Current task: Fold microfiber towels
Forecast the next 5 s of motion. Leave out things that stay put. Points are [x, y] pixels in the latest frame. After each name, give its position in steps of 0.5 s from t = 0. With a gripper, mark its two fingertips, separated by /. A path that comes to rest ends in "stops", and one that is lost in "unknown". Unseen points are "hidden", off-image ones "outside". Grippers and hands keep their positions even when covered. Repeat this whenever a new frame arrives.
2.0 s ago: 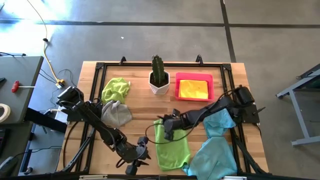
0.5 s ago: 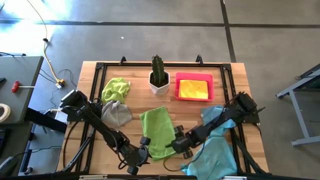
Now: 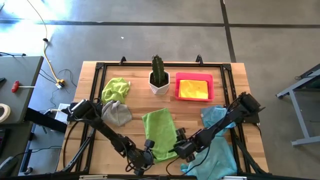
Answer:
green microfiber towel: [162, 134] [162, 134] [162, 134] [162, 134] [163, 134] [159, 136] [151, 138] [149, 133] [148, 130] [147, 127] [147, 125]
robot's left gripper: [156, 159]/[155, 164] [157, 158]/[155, 164] [159, 154]/[156, 162] [158, 155]/[155, 163] [158, 155]/[157, 160] [158, 163]/[158, 164] [151, 159]/[151, 159] [143, 145]/[143, 145] [140, 135]/[140, 135] [139, 129]/[139, 129] [139, 126]/[139, 126]
robot's right gripper: [179, 149]/[177, 143] [185, 152]/[182, 146] [184, 154]/[180, 148] [183, 154]/[180, 148] [181, 153]/[180, 150] [179, 152]/[179, 151] [172, 152]/[172, 152] [162, 132]/[162, 132] [158, 122]/[158, 121] [157, 119]/[156, 114] [157, 127]/[156, 122]

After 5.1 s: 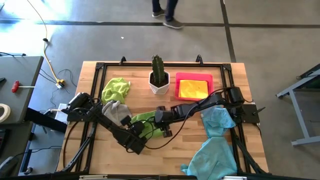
green microfiber towel: [147, 125] [146, 123] [146, 123] [146, 123] [146, 123] [146, 125] [146, 126] [147, 127] [152, 133] [153, 139] [153, 139]
robot's left gripper: [139, 126]/[139, 126] [135, 120]/[136, 120] [135, 115]/[135, 115] [134, 111]/[136, 113] [131, 102]/[134, 105] [136, 118]/[139, 121] [137, 128]/[139, 131] [133, 126]/[135, 129] [134, 116]/[136, 119] [142, 125]/[143, 128] [146, 145]/[147, 150]
robot's right gripper: [157, 127]/[156, 123] [157, 127]/[156, 123] [153, 125]/[152, 121] [154, 124]/[153, 120] [157, 131]/[156, 127] [161, 127]/[158, 123] [157, 121]/[155, 117] [161, 123]/[160, 119] [166, 139]/[166, 135] [170, 143]/[167, 139] [168, 151]/[165, 147]

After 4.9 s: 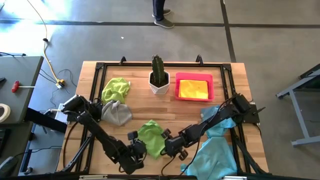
green microfiber towel: [153, 139] [153, 139] [153, 139] [152, 139] [159, 130] [166, 116] [173, 102] [180, 89] [185, 83] [187, 80] [188, 78]
pink plastic tray: [194, 87] [194, 87] [194, 87] [194, 87] [194, 87] [194, 87] [194, 87] [195, 87] [198, 85] [200, 84] [201, 84]
folded yellow towel: [194, 89] [194, 89] [194, 89] [194, 89] [194, 89] [194, 89] [194, 89] [195, 89] [197, 87] [199, 86] [199, 85]
robot's left gripper: [146, 145]/[147, 149] [145, 146]/[146, 153] [144, 147]/[146, 153] [140, 153]/[141, 159] [136, 157]/[137, 164] [132, 155]/[133, 162] [131, 154]/[132, 161] [131, 154]/[132, 161] [130, 155]/[131, 162] stops
robot's right gripper: [168, 150]/[166, 146] [164, 155]/[160, 150] [161, 151]/[158, 146] [161, 149]/[160, 149] [165, 136]/[165, 136] [173, 97]/[173, 97] [178, 83]/[178, 83] [182, 74]/[182, 74] [193, 69]/[193, 69] [193, 69]/[193, 69] [197, 66]/[197, 66]

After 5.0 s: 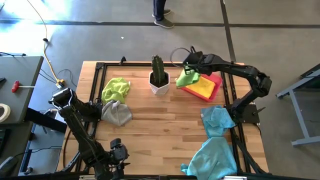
green microfiber towel: [188, 78] [199, 82] [194, 75] [179, 62] [188, 78] [195, 80] [198, 81] [201, 83] [203, 84] stops
robot's left gripper: [129, 156]/[130, 163] [129, 157]/[130, 164] [128, 158]/[128, 165] [128, 156]/[128, 163] [128, 156]/[128, 163] [127, 156]/[127, 164] [127, 156]/[127, 164] [127, 156]/[127, 164] [132, 151]/[133, 158] [140, 137]/[142, 143] [141, 134]/[143, 140]
robot's right gripper: [197, 66]/[197, 66] [206, 71]/[206, 71] [192, 61]/[192, 61] [188, 57]/[188, 57] [200, 76]/[200, 76] [207, 84]/[207, 84] [213, 81]/[213, 81] [214, 82]/[217, 82] [202, 84]/[207, 83] [179, 117]/[181, 113] [203, 152]/[205, 147]

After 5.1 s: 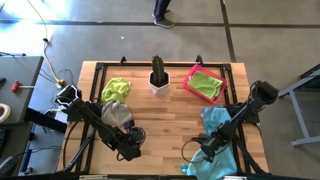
turquoise microfiber towel: [211, 159] [205, 156] [190, 147] [190, 147] [184, 143] [174, 138] [174, 138] [175, 138] stops
blue towel with tag: [218, 120] [215, 119] [209, 116] stops
robot's left gripper: [142, 134]/[143, 140] [142, 134]/[143, 141] [143, 135]/[144, 142] [142, 138]/[143, 145] [141, 141]/[142, 148] stops
robot's right gripper: [206, 155]/[208, 150] [199, 152]/[199, 147] [171, 131]/[172, 125] [191, 149]/[192, 143] [187, 145]/[187, 140] [167, 130]/[168, 124] [182, 143]/[182, 137] [184, 142]/[183, 137] [185, 142]/[185, 142] [186, 146]/[185, 143] [186, 156]/[185, 152]

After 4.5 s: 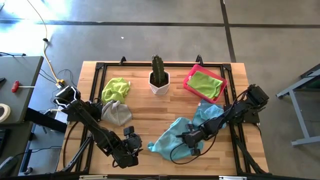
robot's left gripper: [142, 142]/[143, 149] [142, 142]/[143, 149] [142, 142]/[143, 149] [142, 142]/[143, 149] [142, 142]/[143, 149] [146, 138]/[147, 145] [163, 136]/[164, 143] [172, 135]/[173, 142] [168, 143]/[169, 150] [157, 147]/[158, 152] [153, 148]/[153, 151]
robot's right gripper: [186, 146]/[185, 143] [186, 156]/[185, 152] [184, 153]/[184, 149] [185, 152]/[185, 148] [184, 149]/[184, 149] [181, 144]/[181, 144] [177, 137]/[177, 137] [178, 132]/[178, 132] [179, 130]/[179, 130] [183, 122]/[183, 122] [184, 119]/[184, 119]

